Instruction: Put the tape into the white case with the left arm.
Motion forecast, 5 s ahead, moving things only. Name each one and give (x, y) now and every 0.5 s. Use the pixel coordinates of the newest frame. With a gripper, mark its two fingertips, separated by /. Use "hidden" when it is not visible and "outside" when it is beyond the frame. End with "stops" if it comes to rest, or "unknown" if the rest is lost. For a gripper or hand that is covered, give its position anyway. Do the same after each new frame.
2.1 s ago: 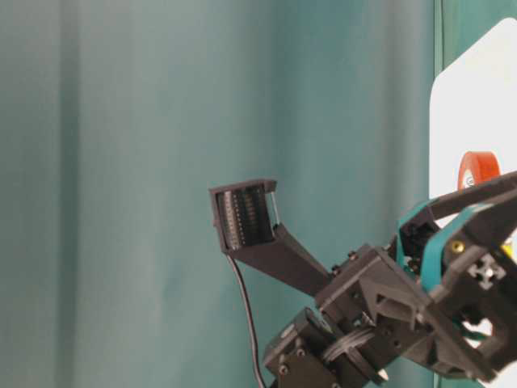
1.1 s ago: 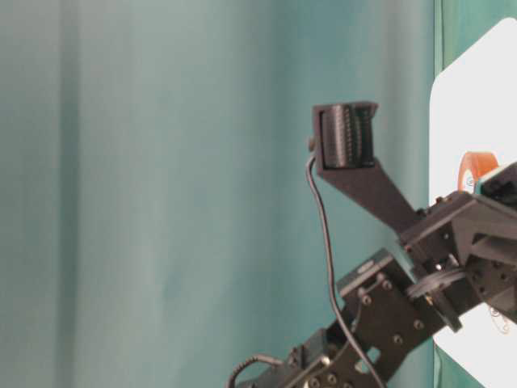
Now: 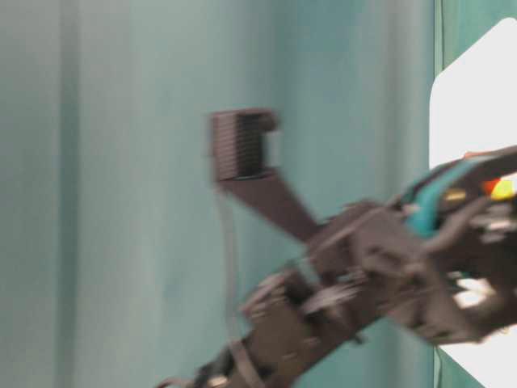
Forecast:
teal tape roll: hidden hidden hidden (427, 224) (431, 259) (444, 275) (462, 278) (480, 281) stops
black robot gripper: outside outside outside (433, 224)/(429, 227) (436, 259)/(432, 262) (438, 278)/(431, 285) (438, 285)/(427, 300) (439, 293)/(423, 315) outside outside outside

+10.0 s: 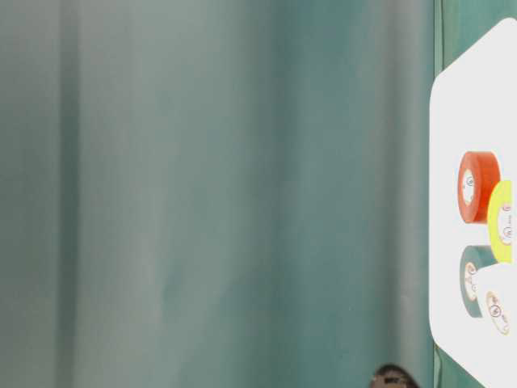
blue tape roll: hidden hidden hidden hidden hidden hidden (484, 121) (459, 126) (455, 129) (482, 128) (503, 128)
black robot gripper: outside outside outside outside outside outside (488, 121)/(481, 126) (464, 127)/(458, 132) (454, 130)/(447, 136) (465, 129)/(453, 140) (471, 146)/(454, 158)

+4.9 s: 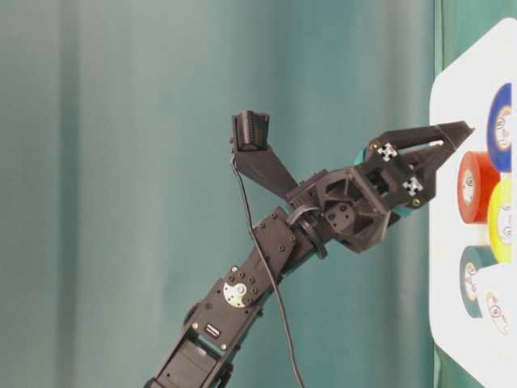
black robot gripper: (474, 129)/(458, 143) (458, 218)/(440, 221) (442, 315)/(418, 309) outside outside outside outside outside outside outside outside

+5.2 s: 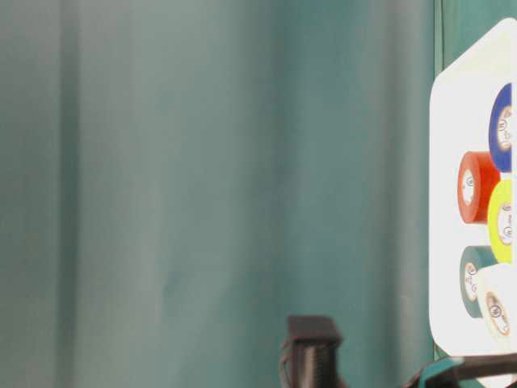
black tape roll: hidden hidden hidden (512, 327) (505, 319) (494, 200) (461, 150) (407, 160) (420, 144) (480, 122) (480, 122)
black robot gripper: outside outside outside outside outside (515, 136)/(502, 145) (491, 132)/(471, 141) (426, 137)/(412, 151) (434, 124)/(418, 141) (438, 116)/(410, 160) (418, 177)/(394, 194)

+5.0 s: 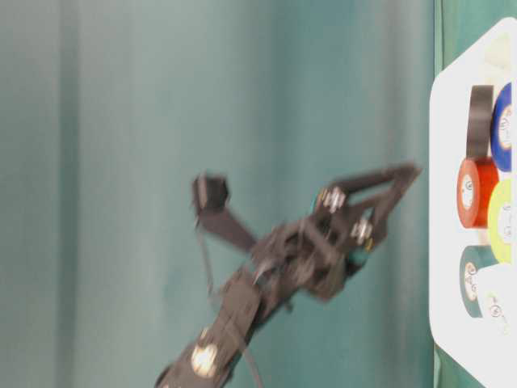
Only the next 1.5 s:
black robot gripper: (421, 169)/(396, 188) (386, 275)/(366, 281) (385, 360)/(365, 361) outside

